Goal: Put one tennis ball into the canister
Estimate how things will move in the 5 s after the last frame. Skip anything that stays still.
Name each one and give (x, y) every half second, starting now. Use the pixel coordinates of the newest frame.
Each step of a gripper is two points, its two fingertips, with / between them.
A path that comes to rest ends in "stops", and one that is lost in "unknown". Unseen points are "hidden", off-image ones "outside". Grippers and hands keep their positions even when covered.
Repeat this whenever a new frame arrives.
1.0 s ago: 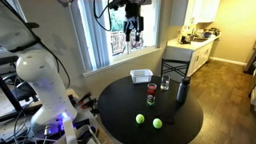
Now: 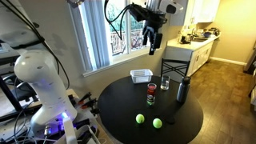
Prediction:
yellow-green tennis ball: (157, 123) (157, 123) (157, 123) (157, 123) (157, 123) (157, 123) (157, 123) (157, 123) (157, 123) (158, 123) (159, 118)
gripper: (151, 55)/(145, 46) (159, 67)/(157, 55) (159, 80)/(158, 68) (158, 82)/(157, 70) (158, 82)/(157, 70) (160, 98)/(162, 86) (159, 116)/(163, 105) (161, 122)/(165, 112) (159, 125)/(163, 115) (157, 128)/(161, 120) (159, 125)/(162, 119)

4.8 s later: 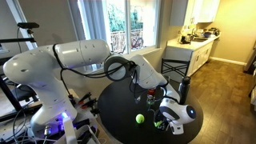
yellow-green tennis ball: (158, 124) (161, 110) (163, 97) (162, 86) (157, 82) (151, 78) (152, 79) (152, 90) (151, 97) stops
gripper: (158, 128)/(161, 121) (162, 118)/(165, 112) (168, 100)/(170, 93) (162, 89)/(164, 83) (154, 82)/(155, 76) (151, 81)/(152, 75) (153, 82)/(154, 76) (155, 85)/(157, 76) stops

